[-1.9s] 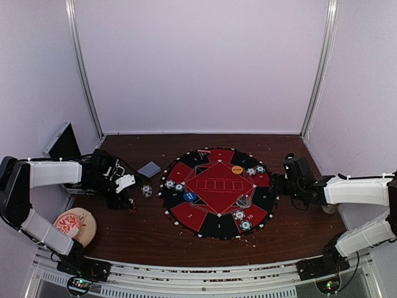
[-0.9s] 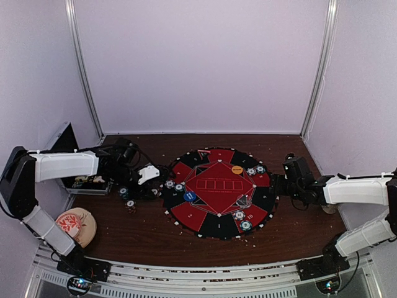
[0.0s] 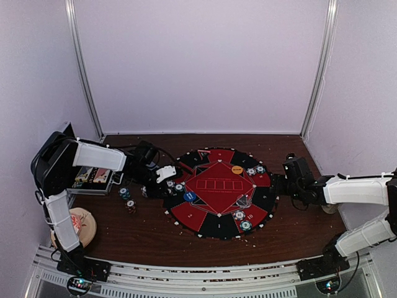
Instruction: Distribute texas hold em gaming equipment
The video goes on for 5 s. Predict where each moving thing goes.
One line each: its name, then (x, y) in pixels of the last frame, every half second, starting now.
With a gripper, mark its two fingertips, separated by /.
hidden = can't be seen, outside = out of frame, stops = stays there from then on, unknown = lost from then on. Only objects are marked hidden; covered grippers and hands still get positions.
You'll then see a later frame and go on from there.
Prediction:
red and black poker chip stack: (130, 205) (130, 205) (130, 205) (130, 205) (130, 205) (130, 205) (130, 205) (130, 205) (131, 205) (131, 203) (134, 194)
left gripper: (166, 197)/(169, 189) (163, 196)/(168, 186) (159, 193)/(163, 182) (146, 194)/(151, 183) (134, 198)/(139, 188) (133, 206)/(135, 194) (131, 213)/(132, 200) (132, 211)/(132, 201) (132, 210)/(132, 201) (131, 208)/(132, 200) (133, 199)/(136, 190)

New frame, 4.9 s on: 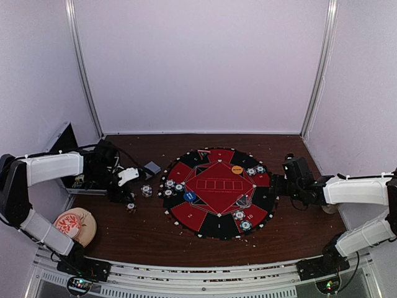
red and black poker chip stack: (131, 196) (152, 178) (188, 171) (202, 176) (210, 184) (215, 189) (215, 189) (215, 189) hidden hidden hidden
left gripper: (130, 201)/(133, 192) (152, 183)/(154, 174) (187, 176)/(190, 168) (201, 181)/(204, 172) (210, 189)/(212, 180) (204, 190)/(208, 181) (173, 177)/(182, 171) (144, 176)/(156, 172) (139, 180)/(152, 174) stops
right gripper: (270, 192)/(271, 176) (270, 192)/(271, 176) (270, 192)/(271, 176) (271, 192)/(271, 176) (271, 192)/(272, 176) (261, 190)/(261, 174) (232, 185)/(232, 170) (207, 188)/(206, 174) (204, 193)/(203, 179) (208, 195)/(207, 181) (207, 198)/(205, 184)

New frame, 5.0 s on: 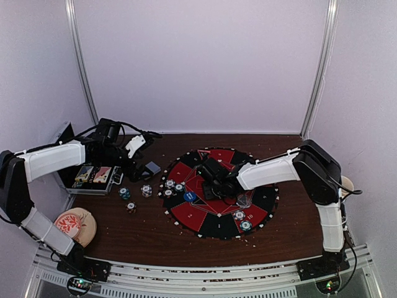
left gripper: (136, 181)/(150, 174) (136, 181)/(150, 174) (136, 181)/(150, 174) (136, 181)/(150, 174) (136, 181)/(150, 174) (136, 181)/(150, 174) (136, 181)/(150, 174) (136, 181)/(150, 174) (136, 181)/(150, 175) (134, 183)/(147, 176) (126, 200)/(135, 190)
right gripper: (207, 198)/(205, 184) (207, 198)/(206, 186) (208, 198)/(206, 187) (219, 192)/(218, 181) (241, 185)/(240, 174) (254, 185)/(253, 174) (254, 183)/(253, 172) (253, 181)/(252, 171) (251, 177)/(251, 164) (250, 168)/(251, 153) (246, 187)/(245, 172)

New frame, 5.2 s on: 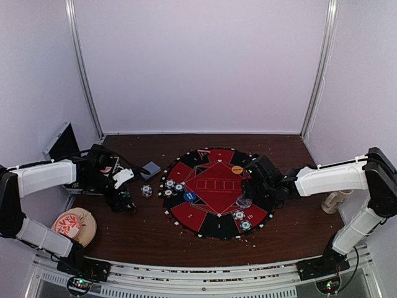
red and black poker chip stack: (131, 207) (131, 207) (131, 207) (131, 207) (131, 207) (130, 205) (133, 196) (168, 187) (217, 195) (240, 204) (252, 211)
left gripper: (123, 211)/(130, 199) (128, 214)/(131, 201) (131, 214)/(131, 202) (131, 213)/(133, 203) (132, 212)/(132, 203) (131, 210)/(132, 202) (132, 201)/(135, 192) (166, 192)/(170, 184) (215, 200)/(219, 191) (239, 209)/(242, 200) (252, 216)/(254, 207)
right gripper: (244, 196)/(243, 181) (244, 196)/(243, 181) (244, 196)/(243, 181) (244, 196)/(243, 181) (244, 196)/(243, 181) (244, 196)/(243, 181) (248, 195)/(248, 180) (265, 188)/(266, 172) (278, 182)/(281, 167) (286, 178)/(291, 163) (292, 175)/(298, 161)

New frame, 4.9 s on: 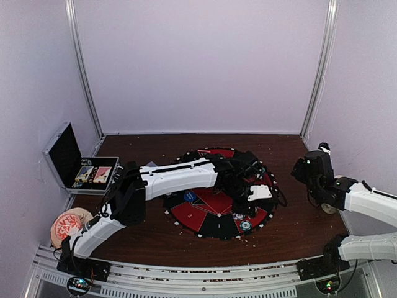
left gripper: (252, 216)/(254, 207) (252, 219)/(254, 209) (251, 220)/(254, 209) (253, 218)/(255, 206) (247, 211)/(247, 199) (208, 180)/(208, 168) (174, 171)/(180, 163) (147, 165)/(157, 161) (145, 173)/(156, 169) (144, 175)/(155, 170) (144, 176)/(154, 170)
right gripper: (292, 175)/(298, 161) (291, 176)/(297, 161) (290, 176)/(297, 161) (290, 176)/(296, 161) (288, 176)/(294, 162) (281, 179)/(286, 164) (276, 182)/(279, 167) (272, 186)/(273, 170) stops

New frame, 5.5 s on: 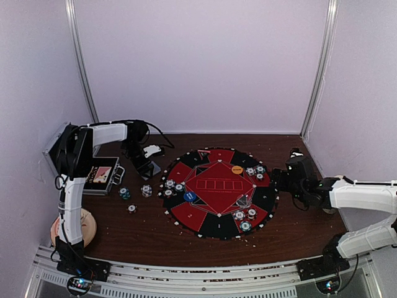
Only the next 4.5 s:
blue-backed deck of cards: (150, 170) (150, 169) (151, 169) (152, 168) (153, 166) (161, 161) (176, 165) (184, 174) (185, 179) (184, 181)
left gripper: (143, 177)/(153, 169) (144, 176)/(154, 169) (145, 175)/(155, 168) (145, 174)/(155, 167) (146, 173)/(156, 165) (154, 168)/(163, 161) (167, 173)/(175, 165) (175, 182)/(182, 174) (175, 187)/(182, 179) (174, 188)/(181, 181)
right gripper: (271, 186)/(273, 170) (266, 182)/(268, 167) (260, 179)/(262, 163) (249, 174)/(252, 158) (224, 167)/(228, 152) (204, 169)/(206, 155) (190, 167)/(195, 155) (186, 169)/(192, 158) (186, 173)/(191, 163) (185, 176)/(191, 167)

